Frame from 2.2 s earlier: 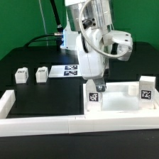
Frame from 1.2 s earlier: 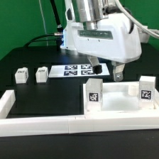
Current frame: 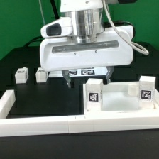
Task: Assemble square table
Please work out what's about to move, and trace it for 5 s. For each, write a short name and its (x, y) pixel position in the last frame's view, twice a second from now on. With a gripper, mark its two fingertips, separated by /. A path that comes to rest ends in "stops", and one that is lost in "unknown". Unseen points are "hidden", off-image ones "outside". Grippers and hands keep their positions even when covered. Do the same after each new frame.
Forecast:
white square tabletop with attached legs: (122, 102) (122, 102) (122, 102) (118, 102) (109, 100) (100, 98) (94, 95) (88, 93) (83, 91) (85, 92) (94, 93)
gripper: (74, 87)/(102, 84) (74, 103)/(100, 101) (78, 103)/(94, 102) (84, 103)/(86, 103) (84, 103)/(86, 103) (70, 101)/(72, 101) (63, 101)/(65, 100) (66, 102)/(67, 101) (82, 104)/(82, 103) (84, 104)/(84, 103) (98, 105)/(97, 104)

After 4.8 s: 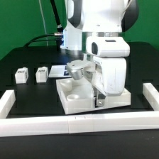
white square tabletop with attached legs: (91, 93) (97, 93) (95, 94) (96, 98) (96, 101) (102, 101) (108, 101) (113, 101) (110, 102) stops
gripper: (100, 104)/(99, 103) (111, 102)/(109, 102) (120, 102)/(118, 101) (119, 101)/(117, 101) (123, 100)/(121, 100) (127, 100)/(125, 99) (137, 99)/(134, 99) (144, 100)/(141, 99) (143, 101)/(130, 99) (143, 102)/(117, 98) (142, 80)/(114, 72)

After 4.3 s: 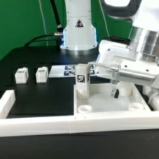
gripper: (143, 102)/(118, 98) (144, 93)/(117, 87) (141, 82)/(113, 75) (119, 70)/(92, 62) (107, 66)/(82, 57) (96, 69)/(77, 60) (71, 63)/(63, 55) (69, 63)/(67, 56) (40, 63)/(53, 58) (38, 64)/(55, 60) (26, 65)/(47, 63)

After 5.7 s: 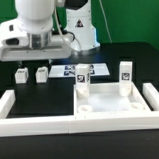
white table leg with tags: (42, 75) (42, 75) (42, 75) (42, 73) (43, 64) (45, 55) (47, 47) (51, 44) (73, 43) (76, 47) (112, 56)
gripper: (24, 67)/(45, 65) (26, 69)/(48, 67) (33, 72)/(53, 70) (35, 74)/(52, 71) (40, 73)/(49, 72) (40, 64)/(49, 62) (36, 49)/(46, 47) (40, 46)/(51, 44) (66, 37)/(80, 37) (68, 39)/(82, 39) (105, 49)/(119, 49)

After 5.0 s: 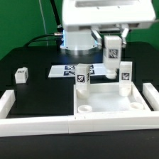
white table leg with tags: (112, 56) (118, 63) (125, 71) (131, 77) (137, 83) (139, 89) (138, 91) (137, 91) stops
gripper: (105, 49)/(119, 49) (128, 61)/(141, 59) (123, 63)/(136, 62) (122, 70)/(136, 69) (130, 74)/(143, 73) (131, 81)/(145, 80) (131, 82)/(144, 81) (123, 83)/(152, 81) (120, 83)/(150, 80) (120, 85)/(151, 81) (122, 88)/(153, 83)

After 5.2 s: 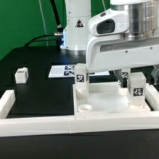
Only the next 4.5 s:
white square tabletop with attached legs: (109, 101) (113, 101) (118, 101) (120, 101) stops
white table leg with tags: (137, 91) (140, 91) (143, 91) (146, 91) (148, 90) (149, 91) (151, 91) (149, 90) stops
gripper: (125, 87)/(150, 84) (131, 86)/(145, 86) (134, 85)/(145, 87) (143, 82)/(149, 87) (140, 81)/outside (135, 84)/outside (141, 85)/outside (143, 84)/(156, 86) (147, 83)/(154, 88) (137, 85)/outside

